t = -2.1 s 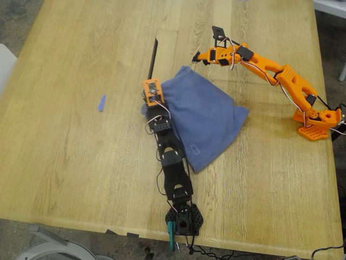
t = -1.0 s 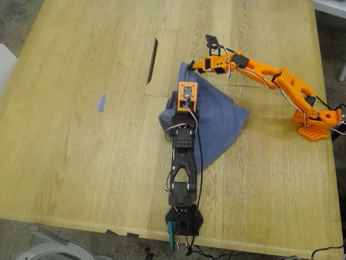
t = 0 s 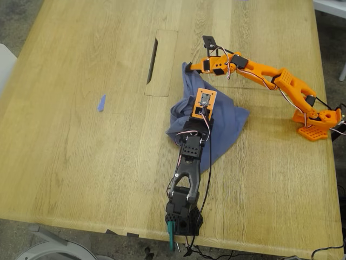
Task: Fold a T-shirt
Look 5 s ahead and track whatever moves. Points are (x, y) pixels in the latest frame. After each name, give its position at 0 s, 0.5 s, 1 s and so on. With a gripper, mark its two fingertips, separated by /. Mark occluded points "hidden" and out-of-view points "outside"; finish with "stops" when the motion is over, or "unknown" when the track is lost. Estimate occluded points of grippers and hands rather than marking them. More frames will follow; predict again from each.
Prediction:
blue T-shirt: (207, 120) (207, 121) (208, 122) (208, 124) (209, 125) (210, 127) (212, 130) (215, 134) (218, 137) (220, 139) (222, 141)
left gripper: (195, 112)/(198, 113) (196, 114)/(200, 115) (193, 120)/(196, 120) (192, 124)/(196, 125) (194, 128)/(197, 128) (196, 130)/(200, 131) (202, 135)/(206, 136) (215, 146)/(218, 148) (218, 153)/(221, 155) (217, 159)/(221, 161) (214, 165)/(218, 166)
right gripper: (185, 69)/(187, 71) (191, 74)/(192, 76) (198, 74)/(200, 76) (206, 79)/(208, 81) (214, 85)/(216, 87) (227, 92)/(229, 94) (239, 101)/(241, 103) (247, 111)/(249, 113) (251, 117)/(253, 119) (254, 122)/(256, 124) (257, 126)/(259, 128)

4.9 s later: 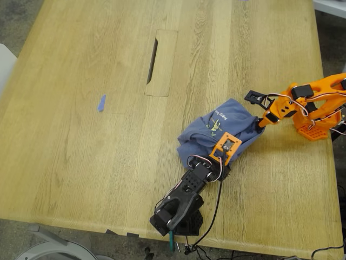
left gripper: (217, 164)/(221, 165) (203, 170)/(208, 171) (182, 171)/(202, 175) (158, 171)/(200, 177) (146, 176)/(195, 172) (149, 157)/(195, 152) (175, 131)/(204, 134) (200, 140)/(205, 139) (202, 147)/(205, 147) (194, 155)/(197, 154) (180, 163)/(184, 162)
right gripper: (256, 126)/(258, 128) (259, 125)/(262, 128) (266, 128)/(270, 132) (270, 128)/(274, 131) (263, 114)/(266, 118) (247, 106)/(250, 109) (226, 112)/(228, 115) (222, 124)/(224, 126) (227, 132)/(229, 134) (235, 131)/(237, 133) (246, 126)/(249, 128)

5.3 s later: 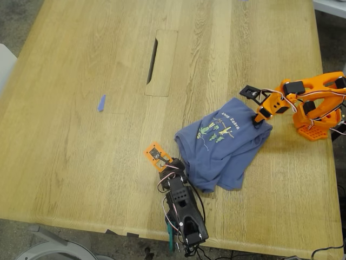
left gripper: (172, 168)/(176, 167) (179, 153)/(182, 151) (201, 134)/(204, 134) (213, 134)/(216, 134) (202, 140)/(205, 139) (187, 143)/(191, 141) (170, 148)/(173, 146) (154, 162)/(155, 160) (142, 187)/(143, 184) (143, 202)/(143, 199) (145, 203)/(145, 200)
right gripper: (254, 122)/(256, 125) (248, 110)/(250, 112) (227, 112)/(230, 114) (220, 122)/(222, 124) (232, 131)/(234, 133) (249, 131)/(251, 133) (261, 117)/(263, 119) (278, 95)/(279, 98) (298, 84)/(300, 86) (310, 86)/(311, 87) (314, 87)/(315, 88)

